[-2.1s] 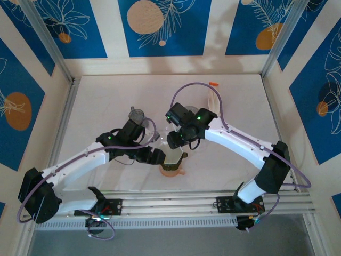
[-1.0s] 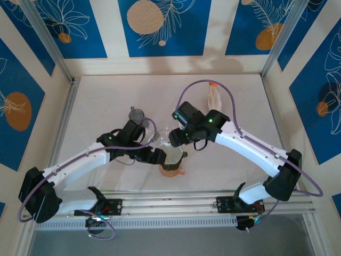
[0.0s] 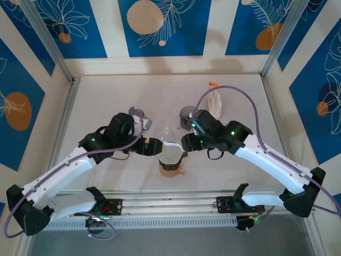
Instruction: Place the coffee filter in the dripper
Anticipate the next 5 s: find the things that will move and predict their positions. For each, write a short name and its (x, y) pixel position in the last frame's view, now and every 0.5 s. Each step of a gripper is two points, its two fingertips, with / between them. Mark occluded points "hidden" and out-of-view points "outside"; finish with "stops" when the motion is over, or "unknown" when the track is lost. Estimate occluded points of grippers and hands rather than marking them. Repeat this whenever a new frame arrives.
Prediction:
orange mug: (170, 168) (170, 168) (170, 168) (170, 168) (169, 168) (168, 167) (166, 166) (164, 165) (158, 162) (147, 156) (134, 150)
dark green dripper: (171, 158) (171, 158) (171, 158) (170, 158) (169, 158) (168, 157) (165, 156) (163, 154) (156, 151) (144, 145) (129, 139)
off-white paper filter: (170, 153) (170, 153) (170, 153) (169, 153) (168, 152) (167, 152) (164, 151) (161, 149) (155, 146) (142, 139) (127, 133)
robot's left gripper: (151, 144)/(163, 147) (133, 136)/(150, 140) (125, 138)/(143, 139) (116, 137)/(133, 134) (117, 138)/(132, 134) (119, 138)/(133, 134) (118, 138)/(131, 133) (118, 138)/(130, 133) (116, 139)/(129, 134) (112, 135)/(125, 131) (109, 134)/(122, 131)
robot's right gripper: (185, 143)/(197, 139) (190, 161)/(201, 157) (190, 174)/(198, 170) (185, 174)/(191, 170) (182, 173)/(187, 170) (182, 173)/(188, 169) (182, 174)/(186, 171) (179, 173)/(181, 171) (172, 170)/(174, 168) (160, 163)/(163, 161) (146, 156)/(148, 154)

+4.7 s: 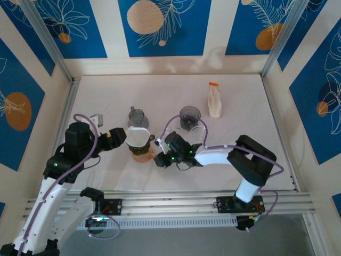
orange mug: (143, 154) (128, 148) stops
dark green dripper: (139, 142) (123, 136) stops
off-white paper filter: (137, 137) (120, 131) stops
clear glass carafe: (165, 137) (165, 137) (165, 137) (165, 137) (165, 137) (165, 137) (165, 137) (165, 136) (162, 135) (157, 132) (157, 131)
robot's right gripper: (155, 160)/(157, 158) (140, 153)/(143, 152) (144, 158)/(149, 154) (156, 142)/(165, 138) (167, 126)/(177, 123) (163, 122)/(173, 121) (165, 130)/(174, 129) (162, 140)/(172, 137) (168, 145)/(176, 142) (167, 142)/(175, 139) (163, 136)/(172, 132)

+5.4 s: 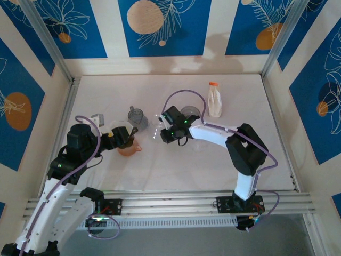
clear glass carafe: (158, 129) (166, 144) (171, 157) stops
clear dripper: (200, 137) (200, 137) (200, 137) (200, 137) (200, 137) (200, 137) (199, 136) (200, 137) (181, 139) (173, 143) (172, 146)
robot's left gripper: (111, 134)/(127, 129) (112, 134)/(127, 130) (113, 134)/(128, 129) (115, 132)/(130, 128) (117, 129)/(131, 125) stops
robot's right gripper: (164, 137)/(167, 136) (173, 153)/(175, 151) (179, 166)/(181, 164) (178, 163)/(188, 157) (204, 137)/(214, 139) (205, 137)/(214, 139) (208, 137)/(210, 138) (209, 137)/(210, 137) (193, 137)/(193, 137) (182, 141)/(182, 141) (181, 143)/(182, 143)

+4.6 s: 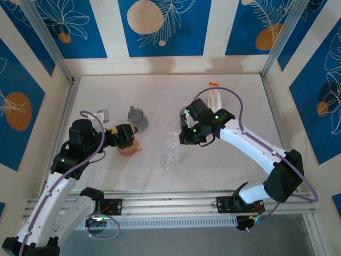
robot's left gripper: (117, 129)/(132, 127) (117, 129)/(132, 127) (117, 129)/(132, 127) (116, 128)/(131, 126) (114, 123)/(129, 122) stops
robot's right gripper: (181, 142)/(182, 142) (181, 144)/(181, 144) (176, 144)/(187, 144) (189, 128)/(200, 129) (193, 131)/(199, 132) (187, 144)/(193, 143) (186, 144)/(192, 143) (197, 132)/(206, 133) (210, 97)/(215, 98) (213, 87)/(217, 88) (214, 93)/(217, 93)

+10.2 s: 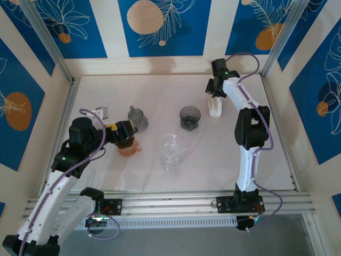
white paper filter: (215, 101) (214, 100) (217, 101) (200, 118) (183, 138) (181, 145) (176, 146) (172, 146) stops
robot's left gripper: (116, 125)/(131, 122) (116, 125)/(131, 122) (116, 125)/(131, 123) (115, 125)/(130, 123) (114, 126)/(130, 123) (116, 126)/(131, 124) (118, 127)/(132, 126) (119, 127)/(133, 126) (124, 129)/(137, 127) (126, 130)/(139, 128) (137, 132)/(147, 131)
robot's right gripper: (214, 92)/(215, 92) (217, 87)/(217, 88) (221, 87)/(221, 87) (209, 101)/(209, 101) (186, 133)/(186, 133) (174, 137)/(174, 136) (165, 136)/(165, 136) (158, 136)/(167, 132) (169, 136)/(178, 130) (170, 138)/(172, 137) (178, 138)/(178, 138)

